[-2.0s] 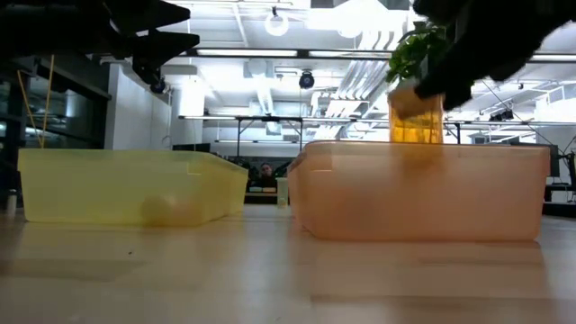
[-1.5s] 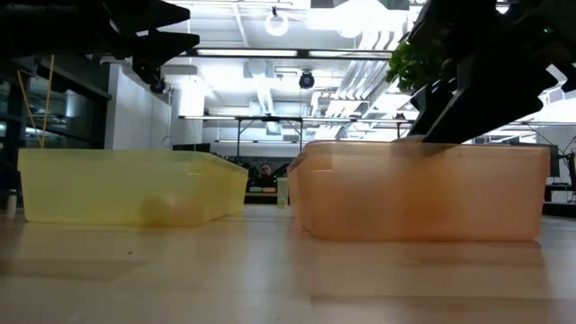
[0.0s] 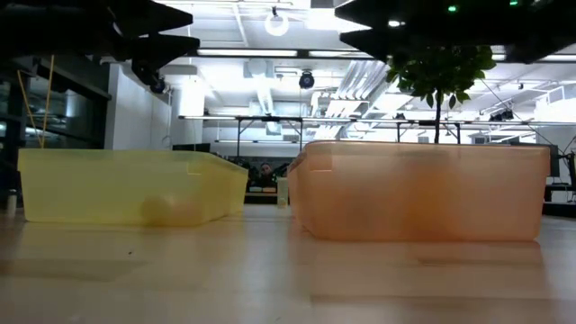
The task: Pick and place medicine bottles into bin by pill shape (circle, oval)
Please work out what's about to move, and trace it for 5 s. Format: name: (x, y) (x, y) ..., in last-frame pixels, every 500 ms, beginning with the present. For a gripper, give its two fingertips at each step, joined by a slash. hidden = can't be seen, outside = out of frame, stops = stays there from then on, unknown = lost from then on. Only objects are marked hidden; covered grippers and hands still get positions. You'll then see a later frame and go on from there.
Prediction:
small clear pill bottle: (283, 193) (283, 193) (283, 193) (283, 193) (283, 193) (283, 193) (294, 178) (309, 159) (324, 141) (353, 115) (372, 90)
robot's left gripper: (199, 25)/(191, 2) (200, 15)/outside (201, 16)/outside (201, 15)/outside (201, 16)/outside (201, 16)/outside (200, 15)/outside (200, 15)/outside (200, 24)/outside (194, 29)/(186, 4) (191, 20)/outside
robot's right gripper: (335, 14)/(340, 37) (314, 25)/(320, 46) (314, 25)/(320, 47) (290, 108)/(313, 118) (272, 165)/(295, 169) (272, 179)/(293, 182) (277, 182)/(294, 184) (284, 182)/(292, 182) (313, 138)/(320, 136) (346, 111)/(351, 109) (370, 61)/(371, 69)

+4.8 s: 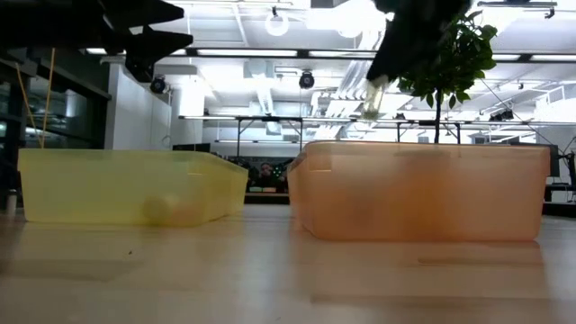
small clear pill bottle: (373, 98) (371, 77) (370, 75) (297, 80) (240, 101) (223, 131) (211, 155) hidden hidden hidden hidden
robot's right gripper: (368, 85)/(372, 89) (373, 52)/(372, 61) (372, 51)/(372, 60) (312, 39)/(313, 49) (206, 88)/(213, 95) (211, 132)/(218, 135) (208, 130)/(216, 134) (207, 128)/(220, 135) (311, 97)/(318, 102) (367, 22)/(365, 39) (369, 25)/(366, 42)

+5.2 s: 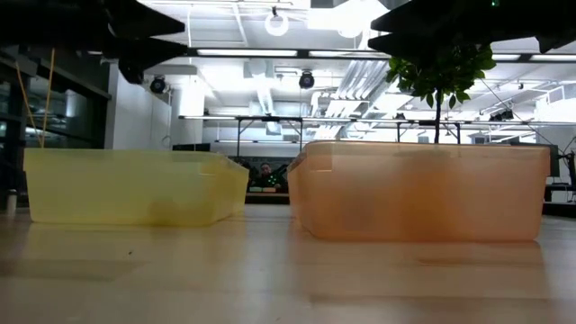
robot's left gripper: (188, 35)/(184, 14) (164, 36)/(163, 34) (152, 39)/(152, 39) (145, 39)/(145, 39) (140, 53)/(140, 53) (142, 62)/(142, 62) stops
robot's right gripper: (369, 26)/(367, 43) (369, 26)/(367, 43) (369, 27)/(367, 45) (369, 32)/(367, 49) (369, 33)/(367, 50) (384, 34)/(383, 40) (435, 37)/(435, 37) (459, 46)/(459, 46) (457, 55)/(457, 55) (458, 77)/(458, 77) (458, 78)/(458, 78)

